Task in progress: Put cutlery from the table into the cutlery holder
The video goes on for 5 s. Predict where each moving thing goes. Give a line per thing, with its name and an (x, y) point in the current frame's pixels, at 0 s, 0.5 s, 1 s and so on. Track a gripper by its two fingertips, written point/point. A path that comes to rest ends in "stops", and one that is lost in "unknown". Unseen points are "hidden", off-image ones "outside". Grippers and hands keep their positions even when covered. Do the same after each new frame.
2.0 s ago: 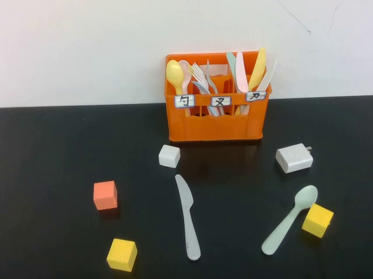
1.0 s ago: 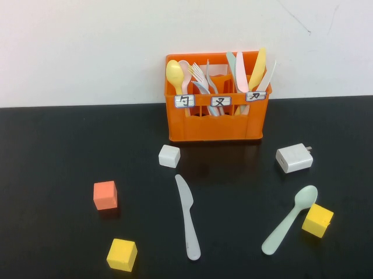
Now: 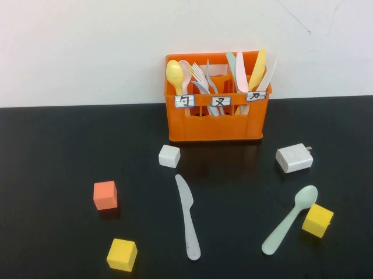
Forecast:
grey plastic knife: (188, 217) (188, 217) (188, 217) (188, 217) (188, 217) (188, 217) (188, 217) (188, 217) (188, 217) (183, 217) (176, 216)
robot's left gripper: outside outside outside outside outside (74, 218)/(74, 218) (146, 200)/(146, 200) (181, 215)/(181, 215) (184, 220)/(198, 219) (177, 225)/(200, 225) (175, 225)/(181, 226)
robot's right gripper: outside outside outside outside outside outside outside (337, 237)/(337, 237) (326, 227)/(326, 227) (326, 227)/(326, 227) (325, 223)/(325, 223)

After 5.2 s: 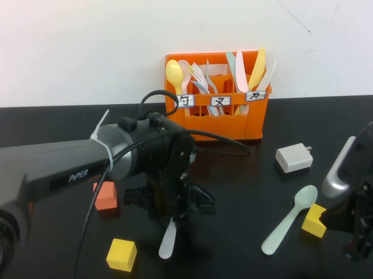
grey plastic knife: (174, 216) (184, 161) (226, 53) (242, 39) (258, 46) (252, 50) (260, 79) (262, 86) stops
robot's left gripper: (175, 225)/(181, 226) (182, 173)/(189, 172) (232, 61)/(239, 60) (245, 40)/(252, 40) (260, 52)/(266, 53) (255, 54)/(261, 55) (243, 51)/(259, 53) (193, 11)/(194, 11) (105, 95)/(105, 95) (49, 221)/(49, 221) (47, 222)/(47, 222)
robot's right gripper: (325, 222)/(325, 222) (324, 216)/(324, 216) (324, 212)/(324, 212) (325, 208)/(325, 208) (325, 203)/(325, 203) (325, 206)/(325, 206) (325, 206)/(325, 206) (321, 205)/(321, 205) (272, 229)/(272, 229) (289, 226)/(289, 226) (288, 228)/(305, 222)

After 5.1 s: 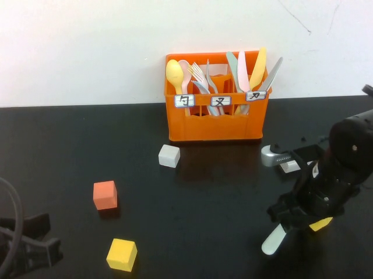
pale green plastic spoon: (290, 220) (285, 226) (281, 231) (278, 233) (276, 232) (270, 223) (253, 196) (221, 140) (188, 84) (171, 63) (177, 88)
robot's left gripper: (47, 222)/(48, 222) (47, 223)/(47, 223) (49, 221)/(49, 221) (50, 218)/(50, 218) (50, 218)/(50, 218) (51, 218)/(51, 218) (49, 218)/(49, 218) (43, 216)/(43, 216) (42, 216)/(42, 216) (42, 216)/(42, 216) (40, 219)/(40, 219)
robot's right gripper: (284, 226)/(304, 220) (278, 217)/(300, 211) (262, 207)/(283, 202) (265, 219)/(284, 211) (260, 232)/(279, 222) (265, 230)/(271, 226) (241, 188)/(247, 185) (186, 70)/(192, 66) (163, 43)/(169, 40) (161, 56)/(167, 52) (163, 67)/(177, 57)

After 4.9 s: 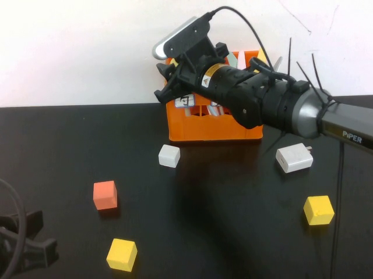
robot's left gripper: (41, 219)/(41, 219) (37, 209)/(37, 209) outside outside outside outside outside outside outside outside outside
robot's right gripper: (161, 68)/(174, 58) (172, 62)/(178, 57) (154, 33)/(154, 33) (185, 97)/(185, 97) (260, 150)/(260, 150) (358, 226)/(358, 226) outside outside outside stops

